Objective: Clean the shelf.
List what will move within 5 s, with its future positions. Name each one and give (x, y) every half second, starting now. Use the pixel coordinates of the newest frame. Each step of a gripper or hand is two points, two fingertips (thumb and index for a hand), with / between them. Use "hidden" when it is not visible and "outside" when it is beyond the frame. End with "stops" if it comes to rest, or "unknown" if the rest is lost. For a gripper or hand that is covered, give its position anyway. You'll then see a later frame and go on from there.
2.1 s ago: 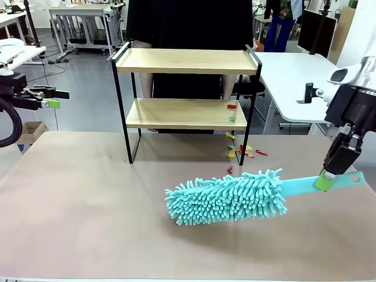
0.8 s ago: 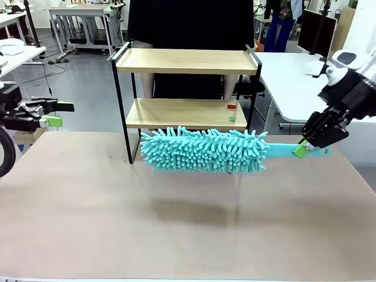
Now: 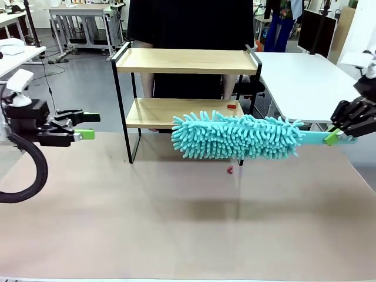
robot's left gripper: (95, 135)/(101, 118) (101, 139)/(107, 123) (121, 143)/(127, 127) (153, 136)/(158, 120) (166, 142)/(172, 127) (181, 143)/(185, 129) (192, 143)/(195, 129) (201, 142)/(203, 128) (207, 137)/(208, 134) stops

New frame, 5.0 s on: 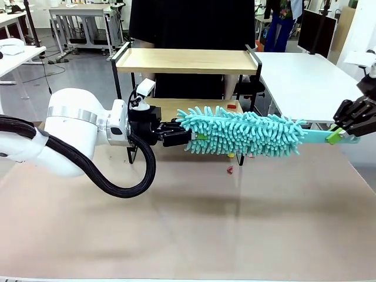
turquoise microfiber duster: (256, 133) (256, 134) (257, 135) (258, 134) (243, 114) (185, 53) (122, 4) (41, 3) (32, 25) (36, 60) (43, 72)
robot's left gripper: (209, 135)/(210, 133) (209, 135)/(209, 133) (209, 135)/(209, 133) (209, 136)/(209, 133) (201, 121)/(202, 119) (160, 51)/(160, 48) outside (23, 1)/(19, 1) (7, 35)/(1, 35) (18, 68)/(13, 69) (31, 86)/(26, 86)
robot's right gripper: (325, 140)/(327, 142) (322, 133)/(337, 144) (339, 95)/(354, 103) outside stops

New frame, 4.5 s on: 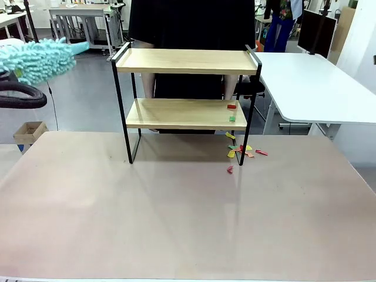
turquoise microfiber duster: (36, 60) (43, 72) (48, 82) (49, 82) (50, 82) (50, 82) (50, 82) (51, 83) (54, 84) stops
hand on the left: (155, 123)/(156, 130) (155, 123)/(156, 130) (149, 118)/(150, 126) (119, 93)/(123, 106) (88, 68)/(97, 86) (77, 61)/(86, 79) (78, 66)/(86, 80) (80, 68)/(87, 81) (82, 68)/(90, 81) (86, 69)/(93, 81) (85, 70)/(92, 82)
robot's left gripper: (18, 68)/(13, 69) (31, 86)/(26, 86) (33, 89)/(28, 89) (33, 89)/(28, 89) (33, 89)/(28, 89) (33, 89)/(28, 89) (38, 89)/(21, 89) (43, 90)/(25, 91) (37, 74)/(15, 81) outside outside

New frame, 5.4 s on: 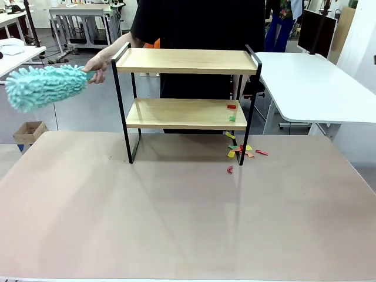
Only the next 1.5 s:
turquoise microfiber duster: (51, 86) (52, 106) hidden hidden
hand on the left: (83, 70)/(89, 82) (105, 84)/(106, 88) (150, 84)/(148, 88) outside

